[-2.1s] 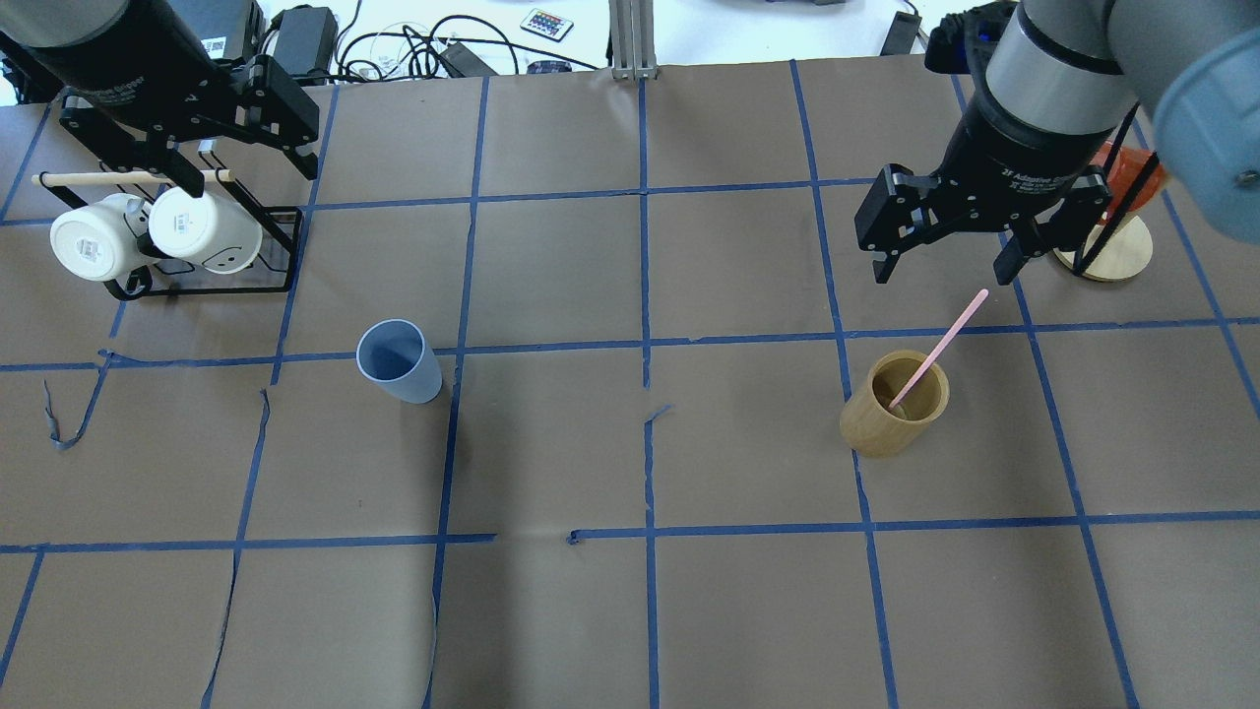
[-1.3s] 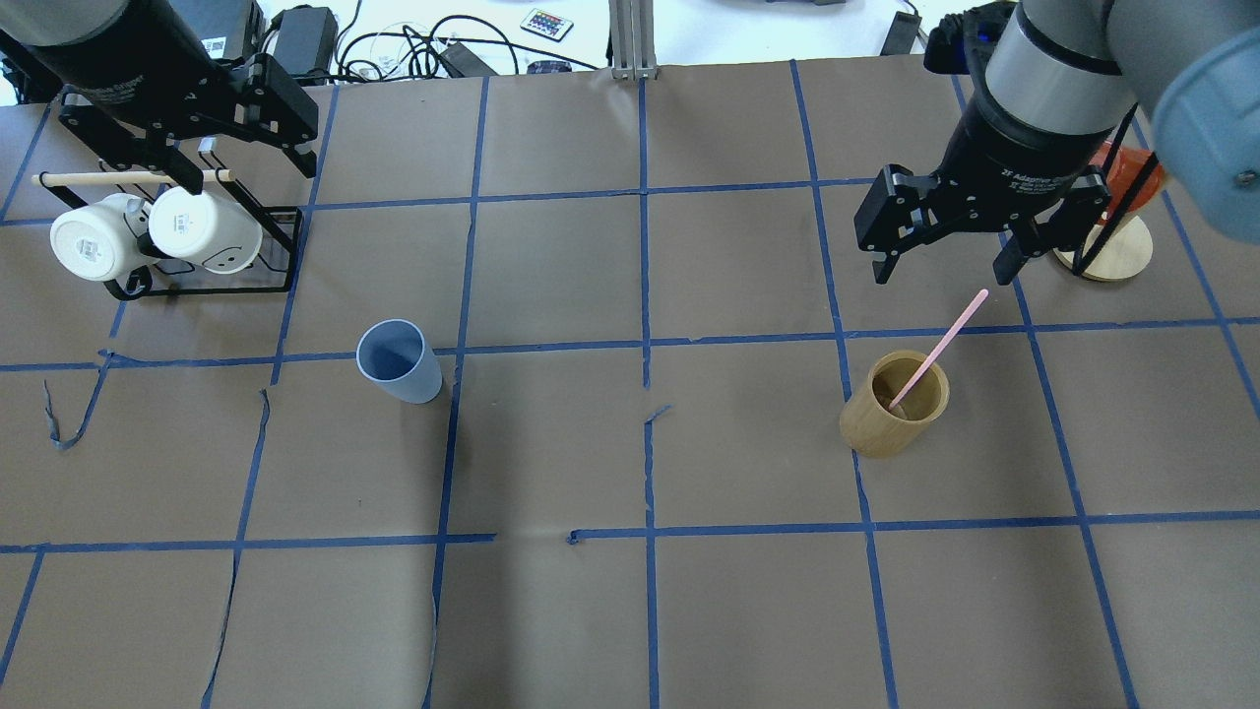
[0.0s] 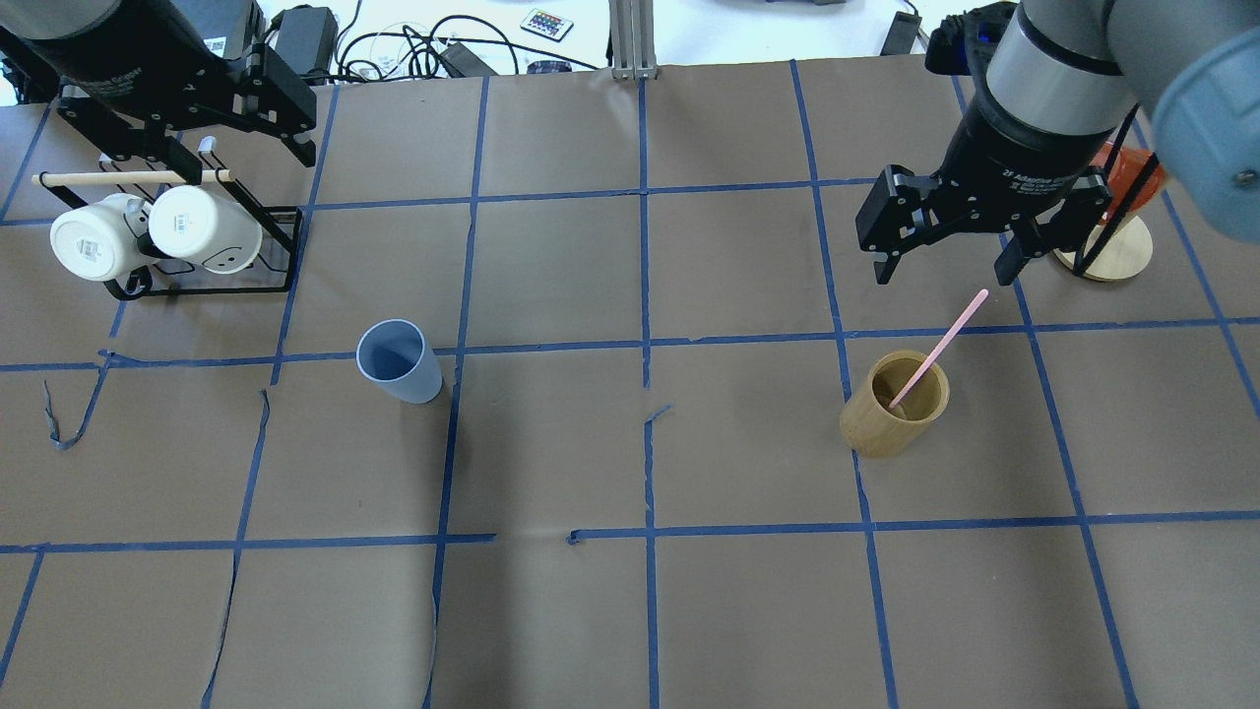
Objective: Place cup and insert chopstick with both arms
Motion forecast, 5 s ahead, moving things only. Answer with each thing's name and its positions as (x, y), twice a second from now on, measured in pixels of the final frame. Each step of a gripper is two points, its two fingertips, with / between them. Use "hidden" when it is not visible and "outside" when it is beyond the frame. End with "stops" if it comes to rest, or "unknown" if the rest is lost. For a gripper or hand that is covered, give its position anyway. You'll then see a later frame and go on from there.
light blue cup: (400, 362) (400, 362) (400, 362) (400, 362) (400, 362) (400, 362) (400, 362) (400, 362) (400, 362) (405, 352) (476, 309)
tan bamboo holder: (894, 404) (894, 404) (894, 404) (894, 404) (894, 404) (894, 404) (894, 404) (894, 404) (906, 408) (929, 418) (915, 420)
robot's left gripper: (203, 175)/(307, 158) (205, 176)/(309, 158) (201, 177)/(307, 160) (210, 199)/(314, 183) (251, 261)/(339, 246) (294, 322)/(373, 309) (314, 359)/(389, 346) (329, 370)/(400, 355) (341, 383)/(402, 371) (377, 347)/(384, 346) (461, 285)/(465, 284)
robot's right gripper: (883, 274)/(994, 277) (883, 275)/(993, 278) (890, 258)/(998, 267) (896, 257)/(990, 276) (921, 276)/(1012, 297) (938, 283)/(1017, 303) (947, 293)/(1000, 309) (953, 297)/(992, 309) (961, 299)/(982, 305) (965, 292)/(974, 295) (964, 275)/(972, 278)

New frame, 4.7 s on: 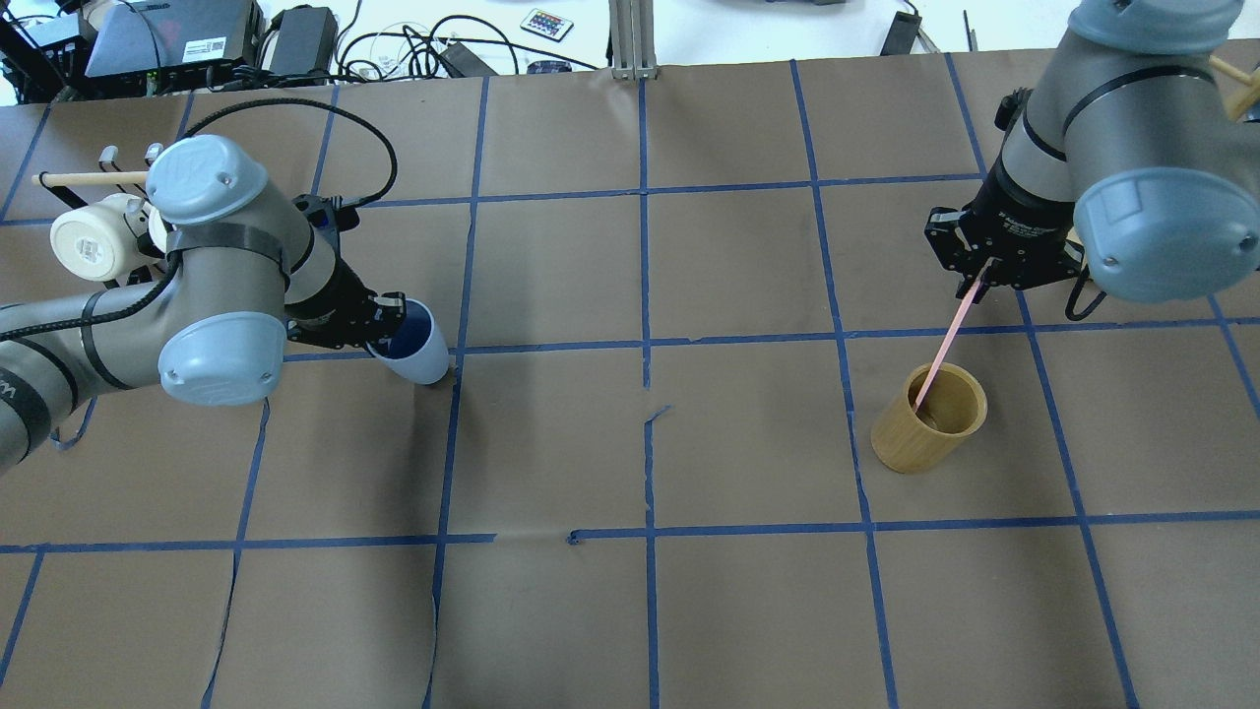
light blue cup: (409, 341) (527, 286) (571, 287) (604, 298) (636, 309) stops
pink chopstick: (947, 347) (928, 331) (933, 318) (942, 306) (951, 293) (938, 265) (838, 225) (701, 196) (658, 200) (648, 205) (646, 221)
tan bamboo holder: (929, 418) (903, 423) stops
robot's left gripper: (402, 314)/(406, 313) (501, 286)/(505, 285) (553, 286)/(557, 284) (584, 302)/(587, 301) (607, 317)/(611, 315) (560, 254)/(611, 235) (363, 157)/(453, 141) (217, 177)/(318, 161) (226, 205)/(330, 186) (273, 197)/(379, 187) (265, 197)/(372, 188)
robot's right gripper: (968, 283)/(976, 286) (952, 270)/(960, 273) (949, 269)/(958, 272) (968, 245)/(977, 248) (984, 212)/(993, 216) (968, 170)/(978, 173) (850, 120)/(860, 122) (706, 120)/(716, 120) (657, 127)/(666, 127) (647, 137)/(656, 137) (646, 147)/(655, 147)

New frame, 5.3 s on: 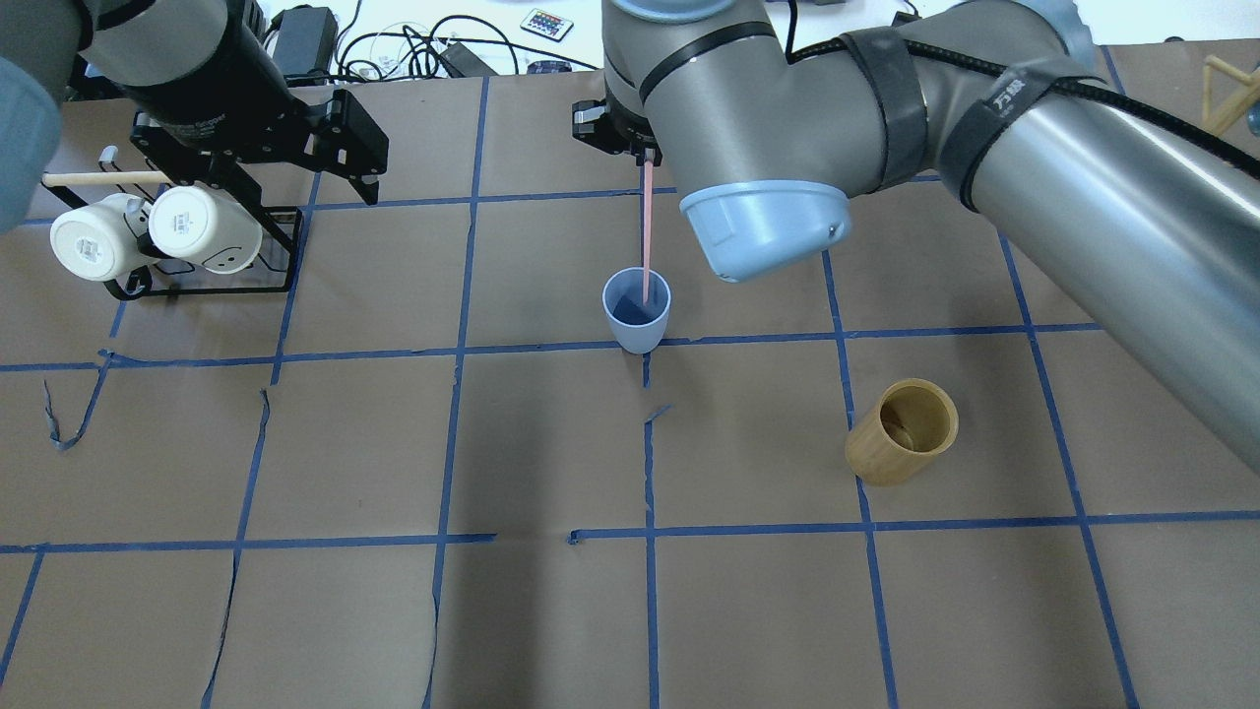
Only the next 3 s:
pink chopstick: (646, 230) (642, 253) stops
robot's right gripper: (646, 153)/(658, 153) (627, 131)/(683, 132) (674, 129)/(771, 132) (821, 167)/(923, 167) (882, 229)/(992, 225) (906, 224)/(1017, 218) (913, 218)/(1023, 218)

